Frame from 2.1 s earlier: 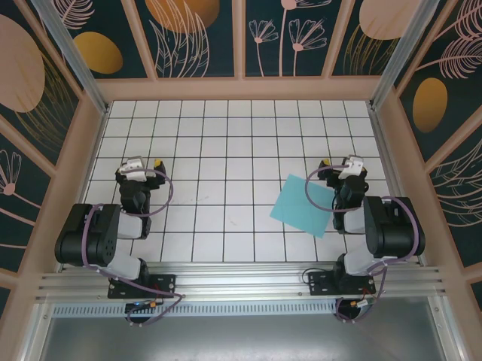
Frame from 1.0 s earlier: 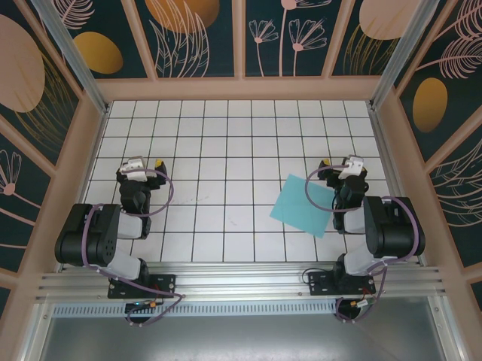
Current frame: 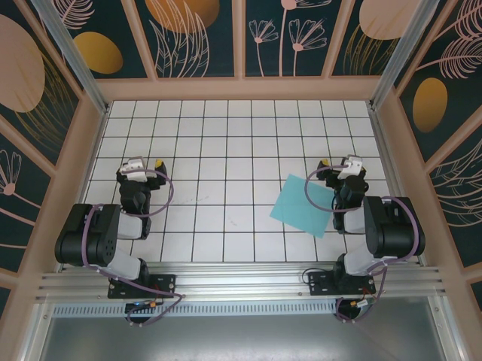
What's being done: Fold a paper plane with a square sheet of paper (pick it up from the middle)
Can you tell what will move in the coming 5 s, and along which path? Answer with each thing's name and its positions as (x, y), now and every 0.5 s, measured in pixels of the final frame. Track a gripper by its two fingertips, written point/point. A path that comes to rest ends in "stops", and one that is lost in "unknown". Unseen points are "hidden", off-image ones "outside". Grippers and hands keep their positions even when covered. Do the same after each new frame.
light blue paper sheet: (304, 205) (304, 205) (302, 204) (297, 201) (273, 193) (273, 196) stops
robot's left gripper: (130, 165)/(157, 161) (117, 160)/(145, 154) (127, 170)/(147, 158) (152, 180)/(170, 170) (160, 183)/(176, 174) (162, 183)/(178, 174) (169, 185)/(184, 177) (190, 186)/(207, 181) (197, 186)/(215, 180) stops
robot's right gripper: (326, 160)/(352, 164) (327, 133)/(350, 142) (289, 174)/(305, 184) (277, 182)/(293, 190) (247, 182)/(264, 184) (262, 184)/(281, 188) (262, 190)/(280, 193) (265, 186)/(288, 188) (258, 188)/(282, 191) (256, 193)/(281, 194) (256, 193)/(281, 194)

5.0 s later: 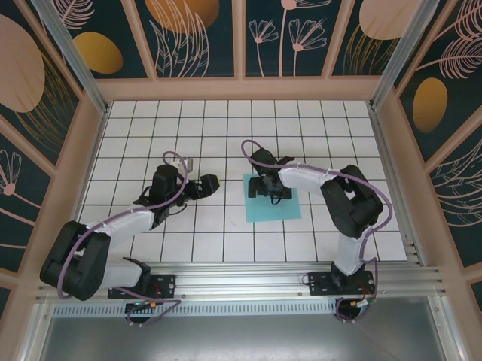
light blue paper sheet: (271, 198) (271, 198) (271, 198) (271, 198) (271, 197) (271, 197) (271, 196) (272, 196) (269, 195) (264, 193) (259, 192)
robot's right gripper: (256, 193)/(281, 194) (257, 194)/(282, 194) (258, 194)/(283, 194) (258, 194)/(283, 195) (258, 194)/(283, 193) (257, 194)/(282, 193) (256, 194)/(281, 191) (257, 195)/(280, 192) (261, 190)/(275, 190) (252, 177)/(261, 179) (257, 188)/(264, 192)

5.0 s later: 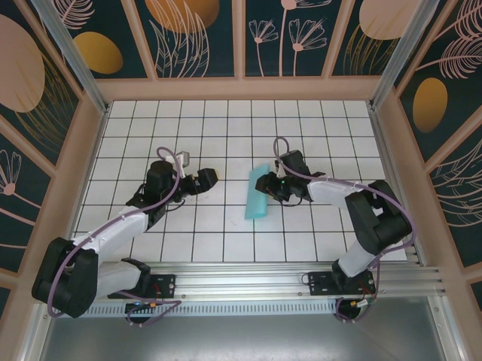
light blue paper sheet: (259, 192) (264, 195) (267, 194) stops
robot's left gripper: (200, 179)/(217, 174) (197, 167)/(215, 163) (202, 167)/(218, 163) (211, 166)/(225, 162) (213, 166)/(227, 161) stops
robot's right gripper: (256, 187)/(264, 192) (263, 190)/(277, 198) (269, 189)/(286, 198) (269, 190)/(287, 199) stops

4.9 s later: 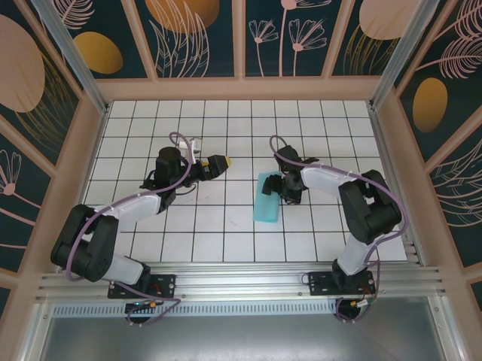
robot's left gripper: (216, 165)/(229, 161) (217, 166)/(230, 162) (238, 172)/(243, 171) (253, 186)/(253, 186) (257, 188)/(258, 188) (257, 192)/(257, 192) (257, 192)/(258, 192) (253, 183)/(254, 183) (255, 181)/(256, 181) (258, 186)/(259, 186) (258, 186)/(258, 185)

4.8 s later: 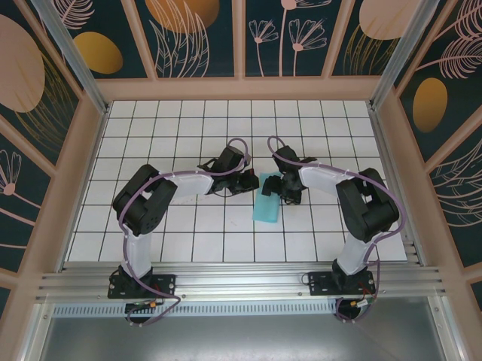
robot's left gripper: (258, 186)/(258, 186) (257, 186)/(258, 186) (248, 182)/(249, 182) (245, 179)/(246, 179) (251, 181)/(251, 180) (254, 187)/(254, 186) (253, 186)/(253, 186) (254, 186)/(254, 186) (257, 188)/(258, 188) (259, 190)/(260, 190) (258, 193)/(259, 192)

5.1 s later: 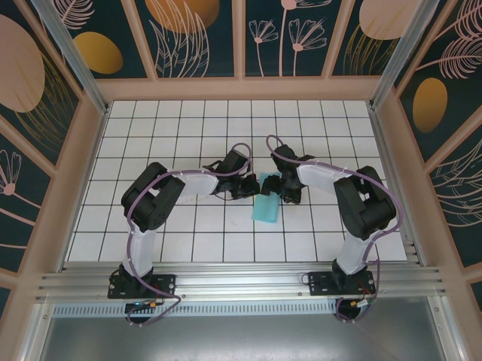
robot's right gripper: (268, 196)/(289, 202) (269, 189)/(289, 196) (277, 185)/(279, 186) (273, 196)/(274, 197) (273, 195)/(274, 196) (277, 202)/(278, 203) (275, 200)/(276, 201) (275, 208)/(277, 209) (273, 212)/(274, 213) (272, 206)/(273, 207) (273, 211)/(274, 212)

